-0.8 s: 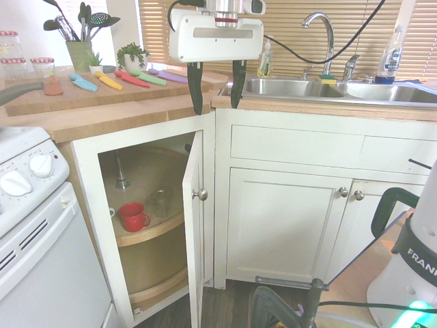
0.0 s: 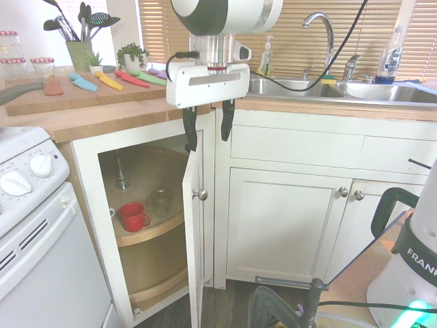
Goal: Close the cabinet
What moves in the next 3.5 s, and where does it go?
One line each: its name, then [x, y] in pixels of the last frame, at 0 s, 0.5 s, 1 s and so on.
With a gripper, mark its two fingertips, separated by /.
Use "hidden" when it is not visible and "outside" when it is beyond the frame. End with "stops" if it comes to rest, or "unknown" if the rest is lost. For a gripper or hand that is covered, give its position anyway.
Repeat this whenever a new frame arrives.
white cabinet door with silver knob: [195, 229] [195, 229] [195, 229] [195, 229] [195, 229] [194, 229] [185, 228] [175, 227]
robot gripper: [193, 151]/[225, 141] [204, 166]/[227, 152] [209, 177]/[227, 160] [209, 178]/[223, 164] [210, 176]/[219, 166] [210, 172]/[215, 169] [191, 168]/[195, 165] [172, 164]/[176, 162]

